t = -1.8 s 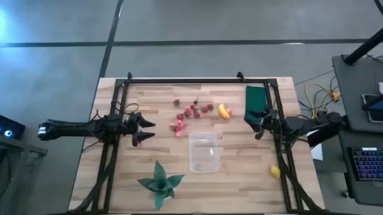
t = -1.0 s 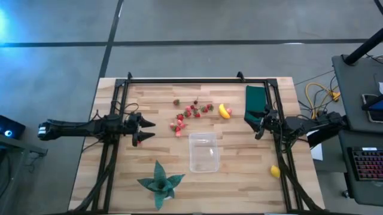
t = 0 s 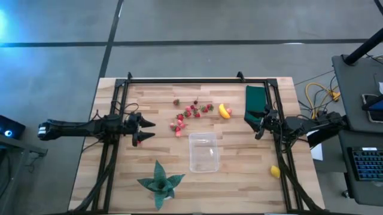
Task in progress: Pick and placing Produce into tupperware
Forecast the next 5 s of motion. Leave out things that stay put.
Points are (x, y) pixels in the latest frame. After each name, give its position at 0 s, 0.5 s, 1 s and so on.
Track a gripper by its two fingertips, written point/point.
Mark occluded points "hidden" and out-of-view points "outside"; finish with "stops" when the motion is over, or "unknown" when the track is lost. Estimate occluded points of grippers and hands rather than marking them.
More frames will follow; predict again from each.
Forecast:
robot's left gripper: (156, 127)/(156, 135) (156, 127)/(156, 135) (156, 127)/(156, 135) (153, 114)/(150, 123) (125, 100)/(119, 111) (155, 114)/(155, 121) (149, 120)/(151, 128) (136, 139)/(141, 145) (144, 142)/(149, 148) (153, 141)/(155, 149) (159, 128)/(162, 138)
robot's right gripper: (244, 118)/(246, 111) (244, 118)/(246, 111) (244, 118)/(246, 111) (251, 111)/(250, 106) (262, 103)/(258, 100) (262, 104)/(260, 98) (252, 103)/(255, 96) (245, 105)/(249, 96) stops

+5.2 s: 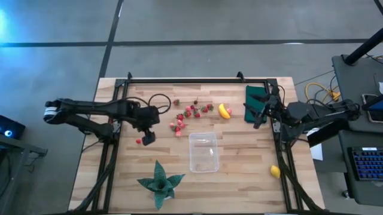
small red berry: (138, 141) (138, 141) hidden (138, 141) (138, 141) hidden hidden hidden hidden (199, 139) (203, 152)
robot's left gripper: (151, 128)/(154, 138) (138, 130)/(141, 140) (140, 132)/(142, 142) (139, 136)/(140, 143) (139, 139)/(140, 145) (140, 140)/(141, 144) (138, 139)/(139, 143) (149, 128)/(149, 132) (188, 111)/(188, 114) (202, 140)/(201, 143) (205, 143)/(206, 148)

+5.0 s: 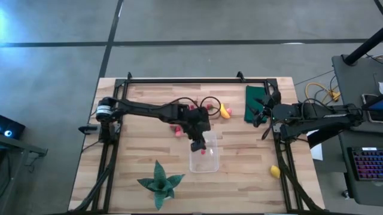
small red berry: (203, 152) (198, 162) stops
robot's left gripper: (205, 143)/(206, 148) (204, 130)/(206, 136) (200, 116)/(202, 123) (192, 114)/(193, 122) (191, 114)/(191, 122) (191, 113)/(191, 122) (192, 113)/(193, 121) (196, 110)/(198, 118) stops
robot's right gripper: (247, 106)/(253, 99) (244, 104)/(250, 99) (241, 98)/(244, 96) (246, 126)/(251, 119) (268, 156)/(272, 147) (279, 177)/(283, 169) (273, 179)/(274, 169) (275, 173)/(277, 162) (275, 179)/(276, 167) (273, 177)/(275, 166) (272, 177)/(274, 169)

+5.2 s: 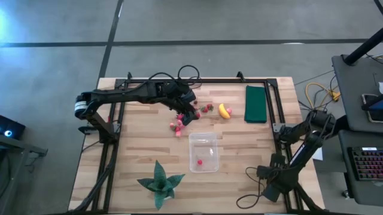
robot's left gripper: (195, 110)/(198, 117) (194, 112)/(198, 118) (195, 113)/(198, 119) (195, 113)/(198, 119) (195, 113)/(198, 119) (193, 114)/(197, 120) (191, 117)/(194, 123) stops
robot's right gripper: (272, 177)/(273, 169) (266, 176)/(270, 169) (267, 170)/(273, 165) (266, 167)/(272, 164) (263, 164)/(271, 161) (259, 162)/(270, 159) (261, 166)/(267, 157) (262, 167)/(267, 158) (266, 168)/(269, 157) stops

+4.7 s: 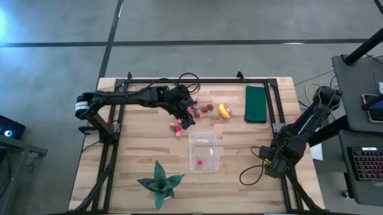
yellow lemon: (267, 161) (267, 160) (267, 159) (267, 158) (248, 155) (223, 151) (203, 148) (199, 150) (195, 151) stops
robot's left gripper: (191, 116)/(195, 122) (191, 115)/(195, 121) (191, 115)/(195, 121) (191, 115)/(195, 121) (193, 115)/(196, 121) (191, 128)/(195, 135) (178, 125)/(181, 134) (171, 122)/(173, 131) (172, 121)/(173, 130) (174, 122)/(174, 129) (173, 123)/(173, 126)
robot's right gripper: (266, 166)/(269, 156) (266, 164)/(269, 154) (267, 163)/(270, 155) (265, 161)/(268, 154) (246, 155)/(250, 149) (218, 150)/(220, 144) (200, 153)/(203, 145) (205, 132)/(215, 123) (225, 117)/(237, 111) (235, 115)/(247, 109) (239, 115)/(251, 111)

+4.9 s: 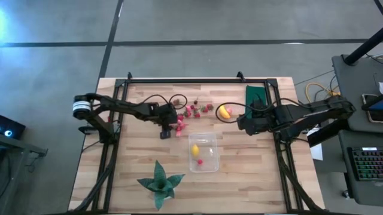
pink fruit: (172, 125) (177, 122) (183, 128) (190, 134) (193, 139) stops
robot's left gripper: (174, 123)/(174, 127) (184, 122)/(183, 125) (194, 141)/(193, 144) (198, 141)/(196, 147) (194, 126)/(193, 135) (186, 120)/(186, 130) (183, 119)/(184, 129) (182, 119)/(184, 128) (182, 119)/(183, 128) (179, 120)/(180, 129) (173, 120)/(174, 130)
robot's right gripper: (240, 115)/(251, 111) (235, 117)/(247, 112) (233, 117)/(245, 113) (234, 119)/(245, 114) (238, 113)/(250, 110) (230, 110)/(240, 107) (225, 113)/(234, 109) (226, 113)/(232, 110) (227, 112)/(231, 110) (226, 117)/(229, 115) (210, 136)/(213, 133)

